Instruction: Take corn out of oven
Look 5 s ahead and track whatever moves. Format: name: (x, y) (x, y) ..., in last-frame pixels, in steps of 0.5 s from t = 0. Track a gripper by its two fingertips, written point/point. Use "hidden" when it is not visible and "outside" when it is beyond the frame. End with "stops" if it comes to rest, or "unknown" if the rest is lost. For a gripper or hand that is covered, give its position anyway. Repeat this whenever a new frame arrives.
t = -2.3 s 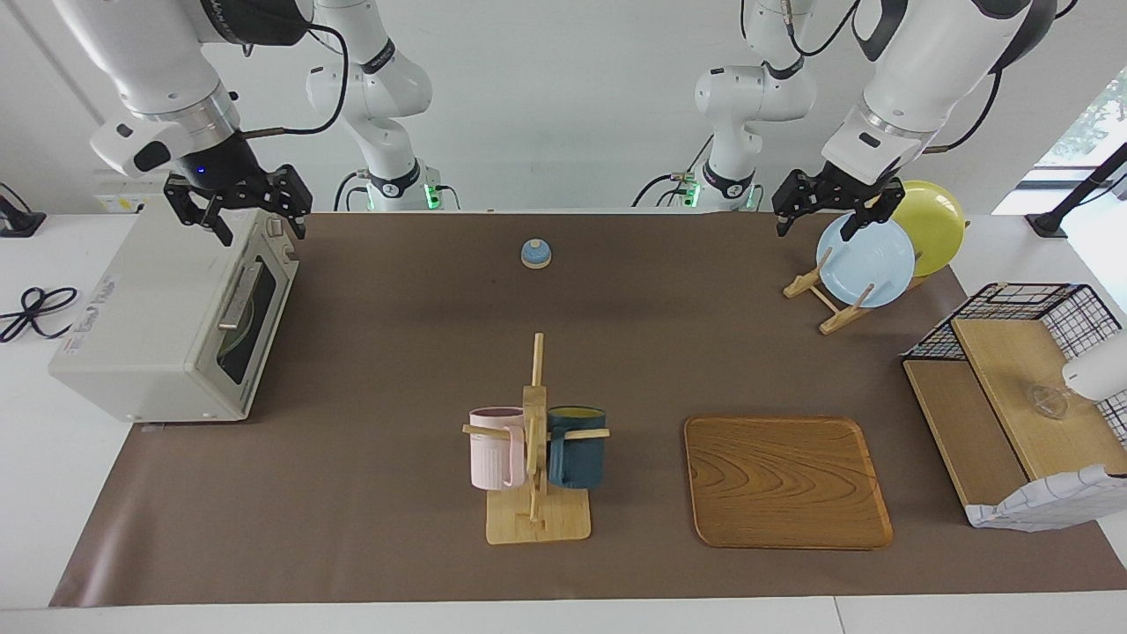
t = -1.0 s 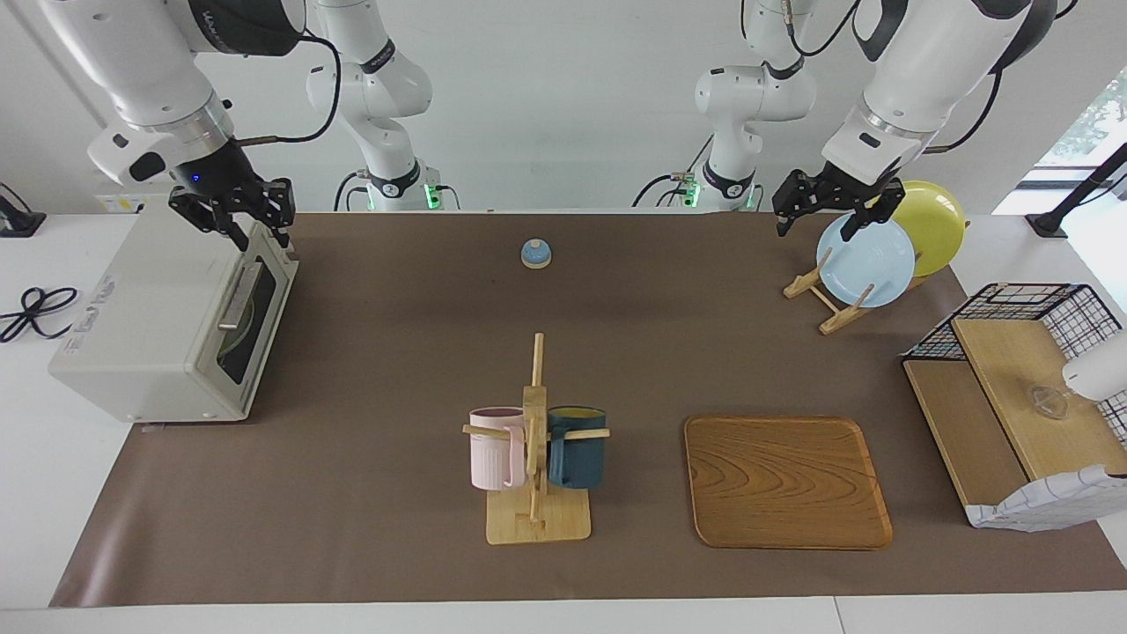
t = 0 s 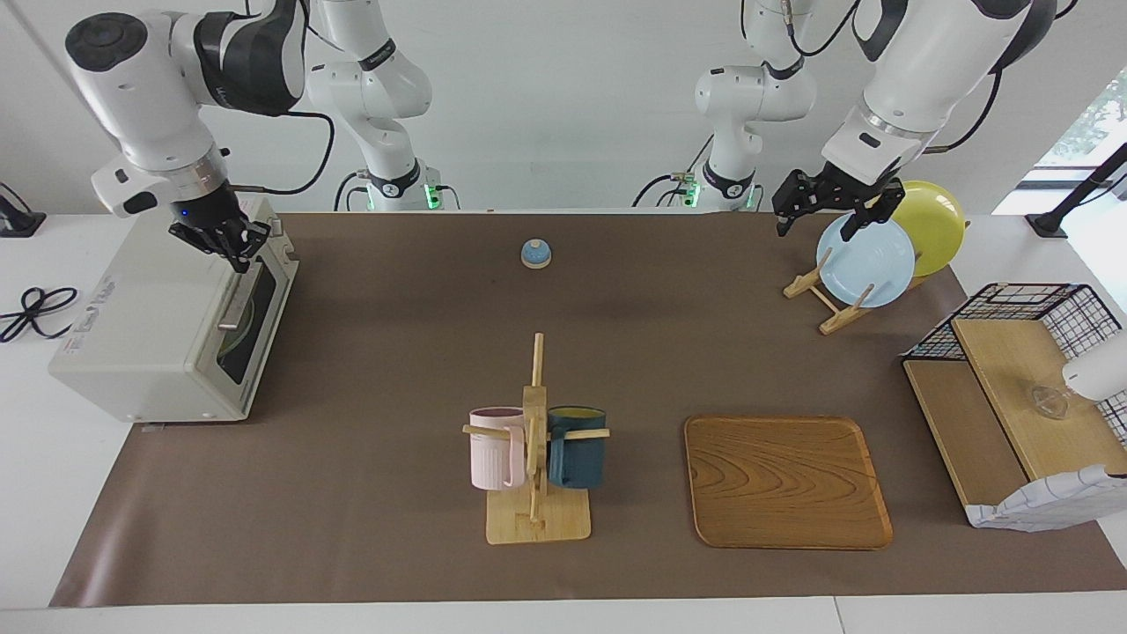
toaster oven door: (248, 326) (248, 326) (248, 326) (248, 326) (248, 326) (270, 324) (305, 336) (308, 342) stops
pale green plate: hidden hidden hidden hidden hidden (215, 322) (232, 324) (238, 326) (241, 326) stops
yellow corn cob: hidden hidden hidden hidden hidden (222, 313) (245, 315) (252, 317) stops
robot's right gripper: (239, 269)/(239, 269) (246, 278)/(246, 278) (240, 283)/(241, 283) (237, 288)/(237, 288) (244, 291)/(245, 291) (286, 303)/(287, 303) (341, 345)/(342, 345) (353, 357)/(353, 357) (354, 359)/(355, 359) (356, 360)/(357, 360) (386, 358)/(387, 358)

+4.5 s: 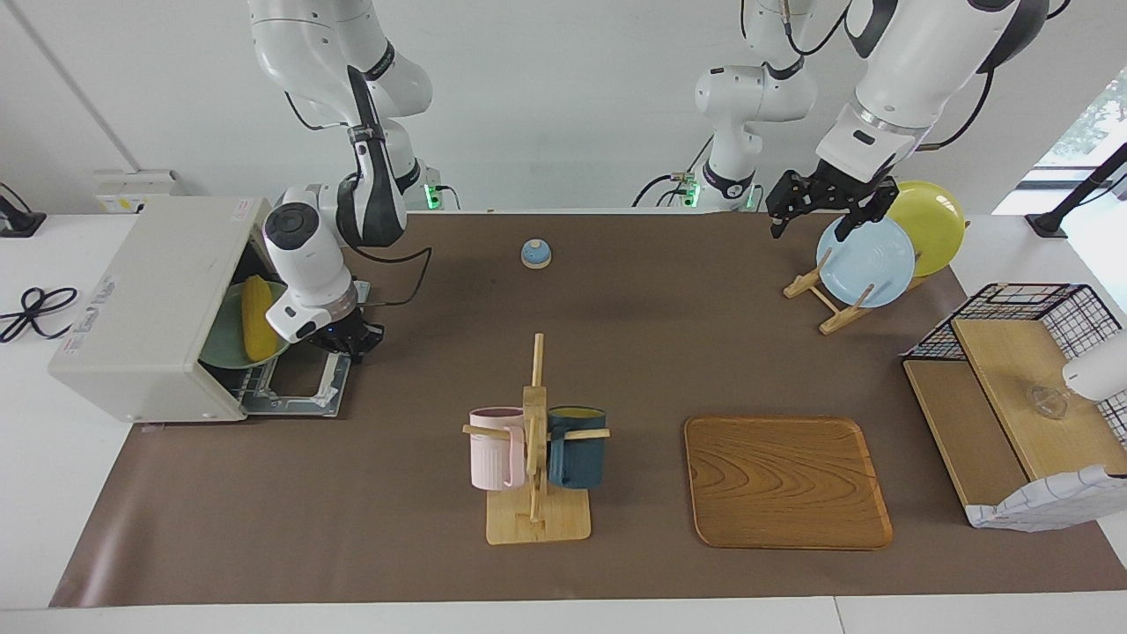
pale green plate: (243, 326) (248, 326) (248, 326) (248, 326) (248, 326) (248, 325) (265, 322) (331, 316) (426, 309) (534, 311) (549, 316)
yellow corn cob: (259, 319) (259, 319) (259, 319) (259, 319) (259, 319) (258, 318) (270, 314) (317, 311) (413, 305) (523, 308) (543, 312)
robot's right gripper: (356, 360)/(357, 360) (387, 359)/(387, 359) (317, 325)/(338, 326) (286, 321)/(308, 322) (288, 328)/(307, 330) (292, 324)/(302, 325) (304, 322)/(306, 322) (385, 306)/(387, 306) (498, 298)/(500, 299) (584, 313)/(585, 313) (596, 315)/(599, 316)

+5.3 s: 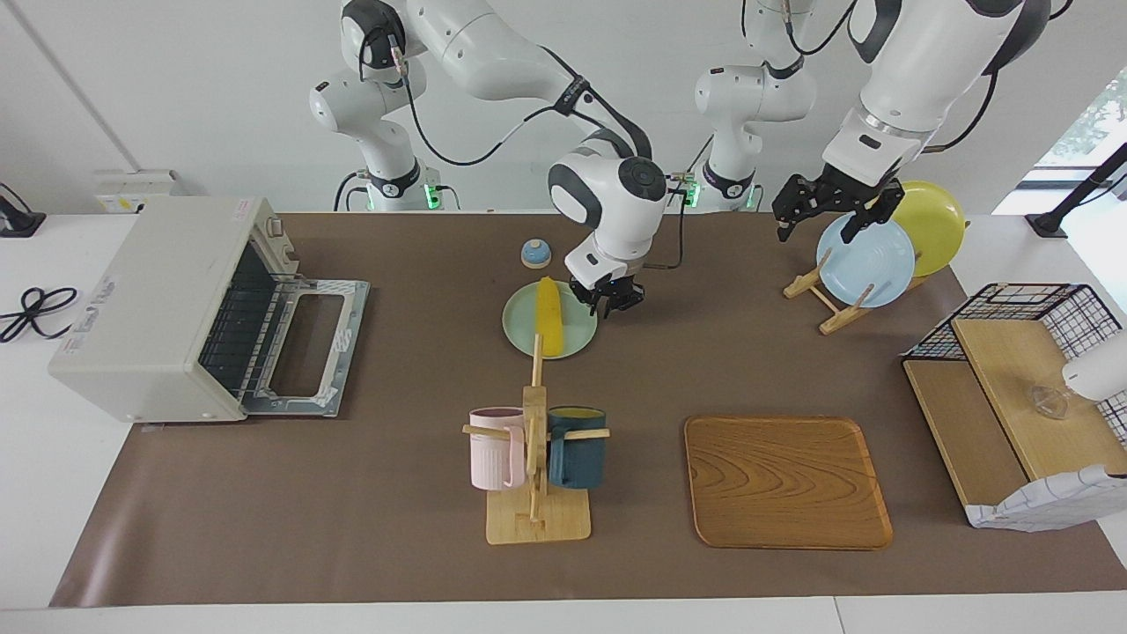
toaster oven door: (310, 347) (310, 347) (310, 347) (310, 347) (310, 347) (310, 347) (282, 331) (249, 326) stops
yellow corn cob: (549, 315) (559, 315) (560, 315) (560, 315) (560, 315) (560, 315) (563, 315) (593, 321) (685, 360) (762, 412) (789, 454)
robot's left gripper: (789, 235)/(848, 235) (771, 241)/(829, 242) (663, 265)/(717, 272) (559, 288)/(607, 290) (536, 315)/(580, 315) (535, 319)/(579, 319) (546, 323)/(571, 323) (573, 321)/(599, 318) (684, 362)/(713, 357) (751, 431)/(779, 426) (779, 463)/(806, 455)
robot's right gripper: (590, 314)/(608, 317) (506, 304)/(516, 306) (406, 333)/(406, 333) (367, 347)/(367, 347) (357, 350)/(358, 350) (355, 349)/(356, 349) (320, 317)/(320, 317) (235, 290)/(236, 291) (253, 256)/(253, 256) (268, 226)/(270, 226) (251, 223)/(302, 222)

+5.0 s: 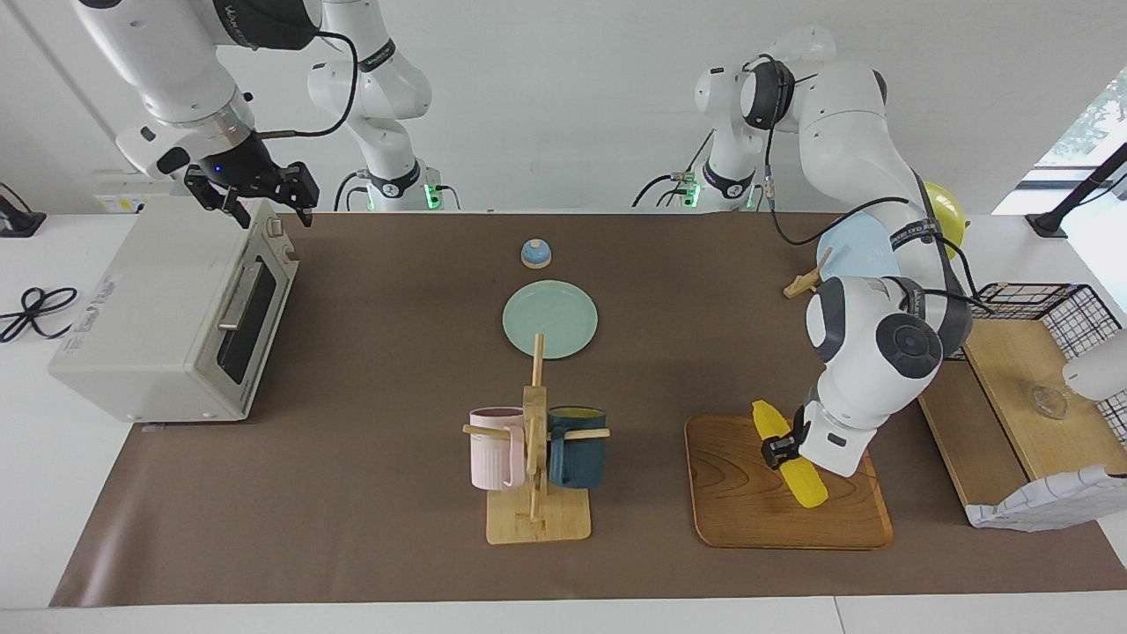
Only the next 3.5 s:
yellow corn cob: (789, 454) (784, 462) (785, 470) (775, 477) stops
robot's left gripper: (779, 463)/(806, 455) (774, 477)/(800, 469) (775, 479)/(802, 471) (767, 475)/(815, 460) (802, 400)/(855, 385) (827, 299)/(883, 286) (820, 226)/(876, 216) (822, 219)/(878, 213)
robot's right gripper: (251, 223)/(302, 222) (243, 220)/(307, 219) (241, 225)/(305, 223) (240, 224)/(305, 223) (237, 224)/(301, 223) (230, 215)/(295, 214) stops

